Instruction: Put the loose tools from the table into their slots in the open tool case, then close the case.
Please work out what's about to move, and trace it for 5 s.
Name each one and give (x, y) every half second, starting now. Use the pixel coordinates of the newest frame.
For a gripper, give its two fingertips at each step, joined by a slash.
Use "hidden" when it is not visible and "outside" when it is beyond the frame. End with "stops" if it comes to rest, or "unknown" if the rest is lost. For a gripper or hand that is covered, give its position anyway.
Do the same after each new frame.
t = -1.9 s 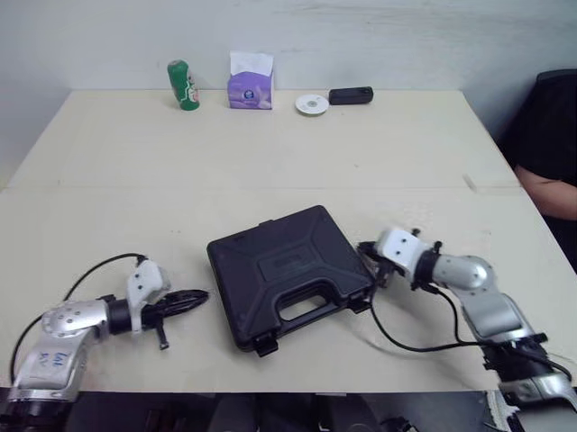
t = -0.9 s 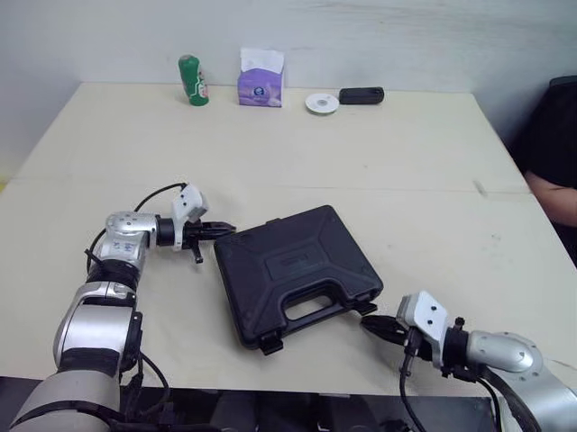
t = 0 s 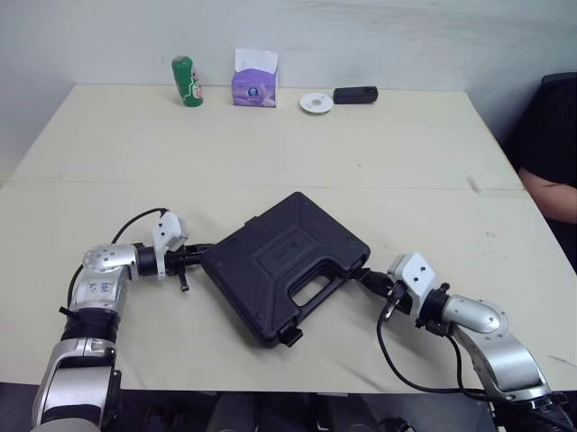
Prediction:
left gripper: (219, 247)/(219, 252) (197, 211)/(198, 215) (290, 216)/(291, 221) (339, 236)/(338, 241) (355, 246)/(353, 251) (352, 245)/(351, 249) (352, 249)/(351, 253) (352, 251)/(350, 255) (349, 252)/(348, 256) (348, 255)/(346, 259) (348, 257)/(346, 261)
right gripper: (353, 274)/(355, 271) (357, 271)/(358, 268) (375, 280)/(378, 276) (373, 289)/(376, 284) (369, 289)/(371, 285) (367, 280)/(370, 276) (362, 274)/(365, 270) (359, 271)/(362, 268) (357, 271)/(359, 267) (348, 269)/(350, 264) (354, 272)/(356, 268)

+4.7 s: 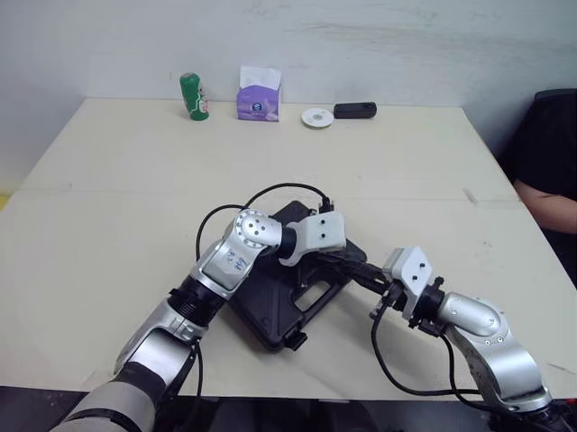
left gripper: (348, 257)/(346, 261) (347, 257)/(345, 261) (345, 257)/(343, 261) (325, 271)/(324, 276) (308, 290)/(306, 296) (300, 310)/(298, 314) (294, 323)/(292, 327) (296, 314)/(295, 319) (291, 315)/(289, 319) (286, 314)/(285, 318) (278, 304)/(276, 308)
right gripper: (343, 267)/(344, 263) (362, 276)/(364, 271) (352, 270)/(354, 265) (358, 297)/(359, 292) (353, 326)/(355, 321) (326, 345)/(328, 340) (303, 357)/(304, 352) (297, 346)/(298, 341) (290, 342)/(291, 337) (288, 339)/(289, 335) (306, 337)/(307, 332)

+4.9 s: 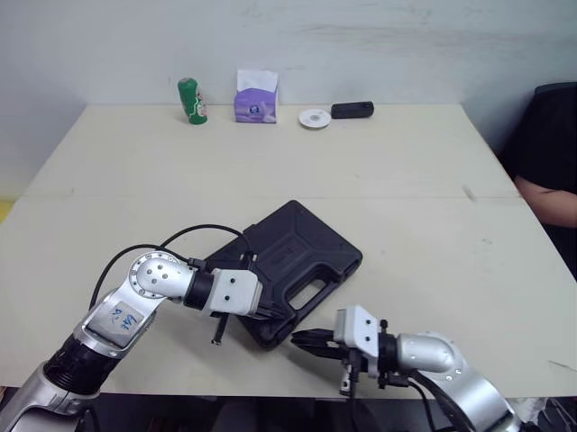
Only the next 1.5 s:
left gripper: (285, 313)/(283, 318) (237, 273)/(238, 281) (144, 261)/(159, 284) (80, 267)/(112, 295)
right gripper: (290, 340)/(291, 335) (371, 322)/(373, 316) (444, 286)/(455, 266) (479, 257)/(507, 212)

